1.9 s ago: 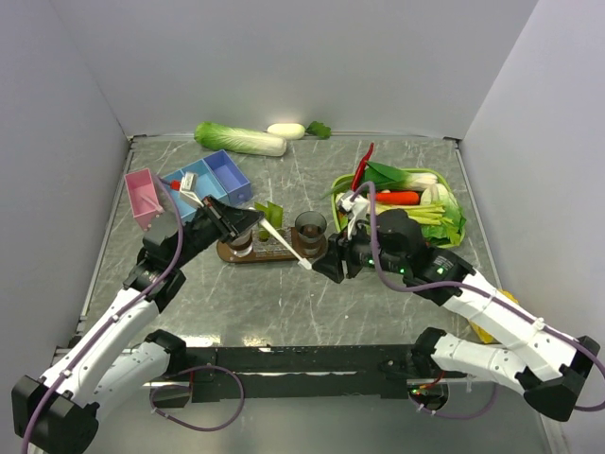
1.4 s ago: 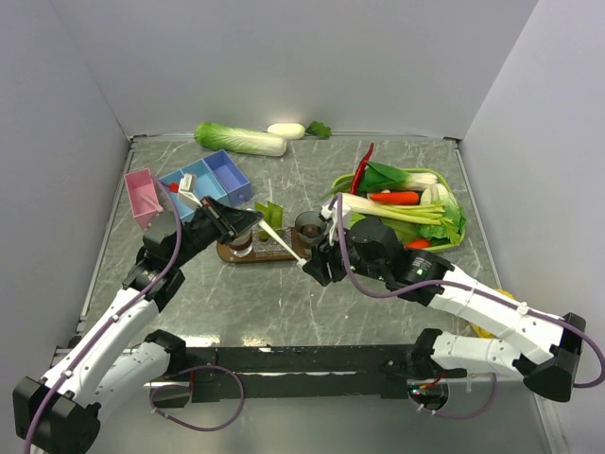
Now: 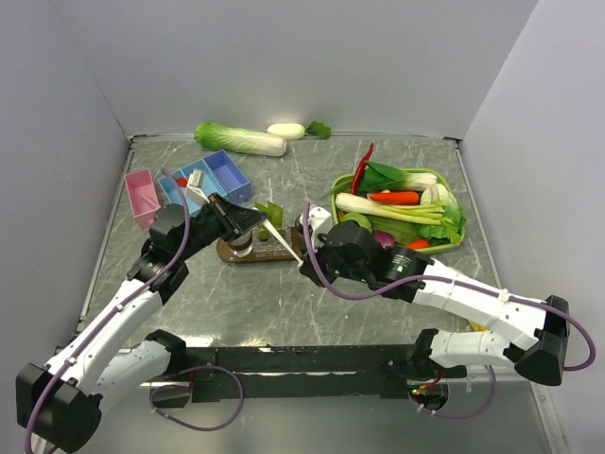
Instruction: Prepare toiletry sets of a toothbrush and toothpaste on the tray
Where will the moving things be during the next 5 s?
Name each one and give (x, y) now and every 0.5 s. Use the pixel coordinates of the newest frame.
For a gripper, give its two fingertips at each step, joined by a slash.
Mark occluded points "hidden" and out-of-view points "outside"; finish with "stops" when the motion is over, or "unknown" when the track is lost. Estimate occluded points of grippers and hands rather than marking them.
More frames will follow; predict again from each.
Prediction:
white toothbrush: (285, 243) (285, 242) (287, 242) (292, 248) (297, 247) (299, 248) (300, 248) (301, 248) (299, 247) (295, 246) (291, 243)
robot's left gripper: (267, 214)/(267, 214) (268, 221)/(273, 218) (254, 216)/(273, 212) (206, 190)/(237, 189) (183, 200)/(219, 200) (181, 202)/(217, 203) stops
robot's right gripper: (301, 268)/(304, 265) (303, 269)/(306, 265) (306, 270)/(309, 266) (317, 278)/(321, 275) (324, 273)/(327, 270) (319, 268)/(322, 266) (321, 265)/(325, 263) (320, 265)/(324, 263) (317, 265)/(321, 263) (313, 262)/(317, 261) (309, 261)/(313, 259)

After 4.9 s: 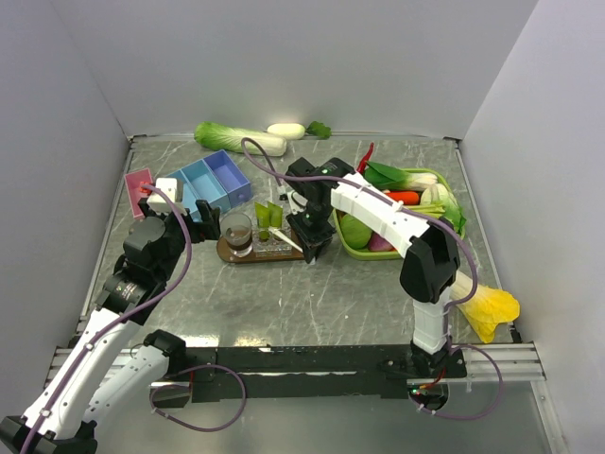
robot's right gripper: (309, 261)/(313, 259) (307, 259)/(311, 257) (304, 257)/(308, 255) (298, 253)/(308, 249) (296, 252)/(309, 247) (295, 240)/(307, 236) (285, 225)/(293, 223) (285, 221)/(292, 218) (285, 230)/(291, 228) (283, 227)/(290, 225) (282, 225)/(290, 223)

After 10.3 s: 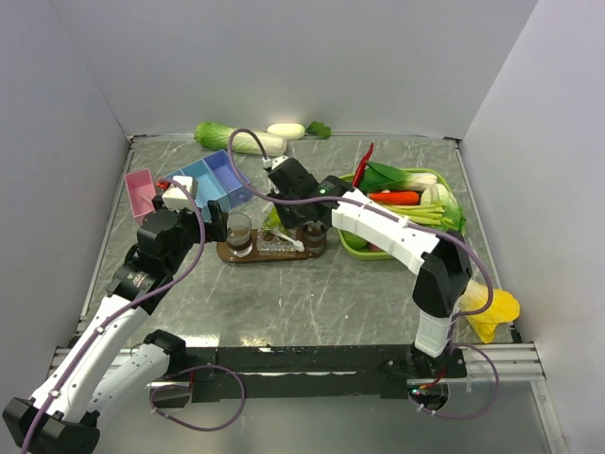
robot's right gripper: (286, 221)/(286, 221) (284, 222)/(284, 222) (282, 221)/(282, 221) (283, 221)/(283, 221) (284, 221)/(284, 221) (282, 223)/(283, 221) (277, 220)/(280, 217) (272, 216)/(275, 214) (269, 215)/(271, 213) (265, 214)/(270, 210) (261, 212)/(268, 208)

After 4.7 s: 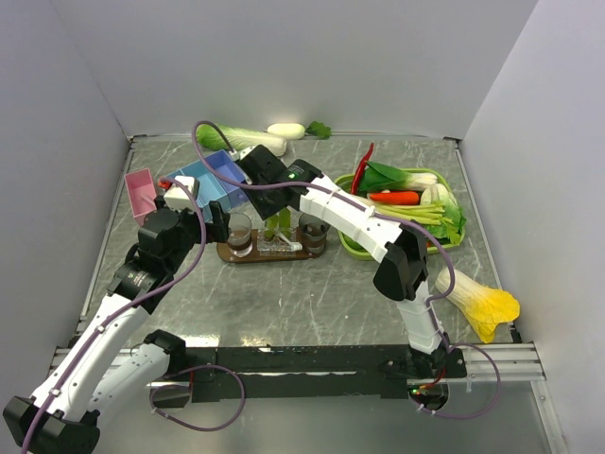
robot's right gripper: (262, 213)/(269, 208) (262, 213)/(268, 209) (262, 213)/(267, 209) (263, 216)/(267, 214) (261, 217)/(266, 214) (262, 222)/(271, 216) (271, 221)/(284, 212) (288, 221)/(298, 214) (288, 223)/(294, 218) stops

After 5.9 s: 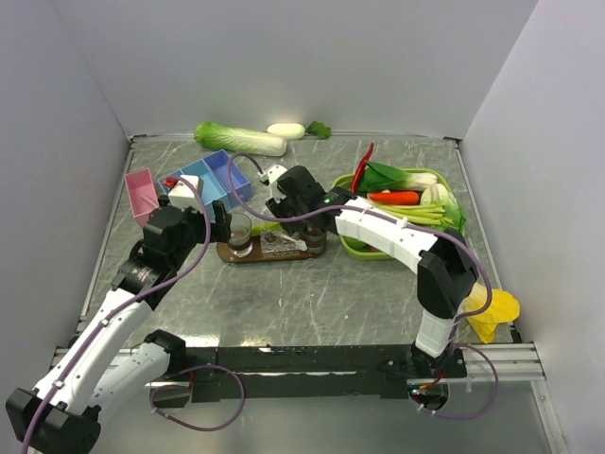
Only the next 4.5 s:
robot's left gripper: (196, 211)/(230, 215) (196, 211)/(230, 215) (196, 211)/(230, 215) (198, 212)/(232, 216) (200, 212)/(233, 217) (202, 213)/(235, 218) (208, 213)/(240, 220) (210, 213)/(242, 221) (221, 215)/(250, 224) (250, 213)/(273, 227)
robot's right gripper: (283, 226)/(291, 220) (281, 228)/(287, 222) (281, 230)/(284, 226) (283, 227)/(283, 227) (283, 227)/(283, 227) (285, 226)/(285, 226) (285, 222)/(285, 222) (287, 221)/(287, 221) (285, 210)/(285, 210) (287, 209)/(287, 209)

